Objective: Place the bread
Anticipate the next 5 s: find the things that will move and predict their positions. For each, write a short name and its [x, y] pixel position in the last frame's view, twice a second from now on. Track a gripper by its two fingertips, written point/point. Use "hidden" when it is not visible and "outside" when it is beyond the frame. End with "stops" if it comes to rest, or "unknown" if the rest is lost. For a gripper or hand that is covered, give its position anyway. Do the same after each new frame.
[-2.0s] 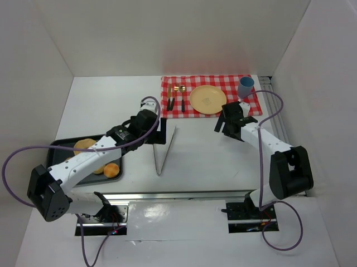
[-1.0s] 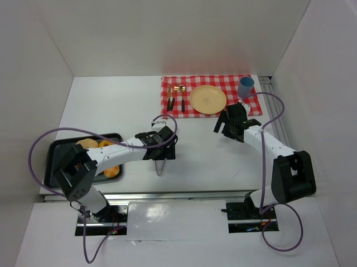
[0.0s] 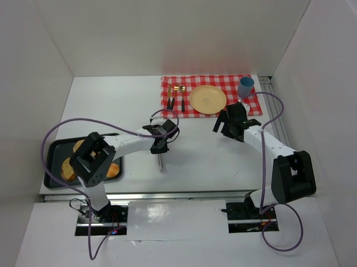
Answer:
metal tongs: [160, 146] [139, 135] [114, 134] [111, 139] [110, 145] [111, 143] [143, 109] [192, 96] [204, 99] [200, 97] [120, 127]
orange glazed ring bread: hidden [107, 150] [107, 150] [107, 150] [107, 150] [105, 149] hidden [196, 88] [210, 94] stops
robot's left gripper: [157, 151]/[160, 150] [137, 138]/[141, 137] [111, 143]/[123, 141] [109, 150]/[120, 148] [110, 154]/[121, 152] [115, 151]/[118, 151] [146, 113]/[149, 113] [194, 101]/[196, 101] [200, 106]/[208, 107] [196, 99]/[205, 101] [118, 141]/[127, 139]
robot's right gripper: [216, 130]/[233, 136] [215, 128]/[231, 134] [213, 128]/[229, 134] [212, 128]/[229, 134] [212, 128]/[229, 135] [212, 128]/[229, 135] [217, 123]/[234, 131] [238, 116]/[254, 129] [240, 119]/[256, 132] [238, 120]/[254, 132] [237, 121]/[253, 133]

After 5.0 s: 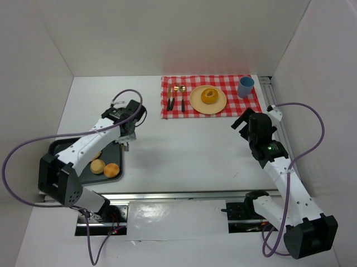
metal tongs: [119, 127] [105, 136] [100, 144] [101, 149] [102, 151] [102, 151] [102, 150] [102, 150] [102, 148] [102, 149] [99, 146]
robot's left gripper: [118, 141]/[127, 139] [99, 153]/[108, 148] [102, 156]/[111, 152] [103, 160]/[111, 155] [103, 161]/[112, 157] [106, 160]/[113, 157] [105, 159]/[113, 156] [104, 160]/[113, 156] [105, 158]/[114, 154] [104, 159]/[112, 156] [102, 155]/[107, 153]
robot's right gripper: [237, 121]/[253, 133] [235, 119]/[251, 131] [233, 120]/[248, 131] [231, 119]/[247, 130] [230, 119]/[246, 130] [230, 121]/[245, 131] stops

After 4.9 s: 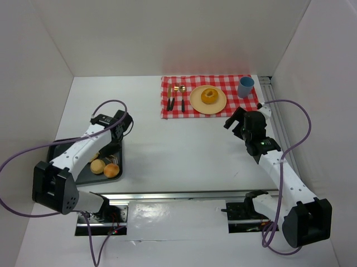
metal tongs: [100, 147] [93, 141] [96, 135] [134, 109] [170, 106] [200, 103] [199, 102] [183, 108] [169, 136] [162, 151] [161, 153]
large pale bagel: [88, 150] [79, 139] hidden [131, 98] [170, 97] [203, 97] stops
robot's left gripper: [103, 157]/[108, 155] [95, 147]/[100, 144] [93, 145]/[98, 142] [135, 117]/[140, 117] [187, 103]/[192, 103] [199, 110]/[205, 111] [195, 110]/[203, 111] [185, 104]/[194, 105] [159, 144]/[168, 145] [157, 142]/[175, 144] [146, 126]/[165, 129]
robot's right gripper: [227, 121]/[243, 130] [227, 121]/[243, 130] [227, 121]/[243, 130] [229, 118]/[245, 128] [244, 114]/[260, 127] [249, 113]/[265, 126] [245, 114]/[262, 127] [244, 114]/[261, 126] [238, 116]/[255, 127] [238, 116]/[254, 127] [235, 117]/[252, 128]

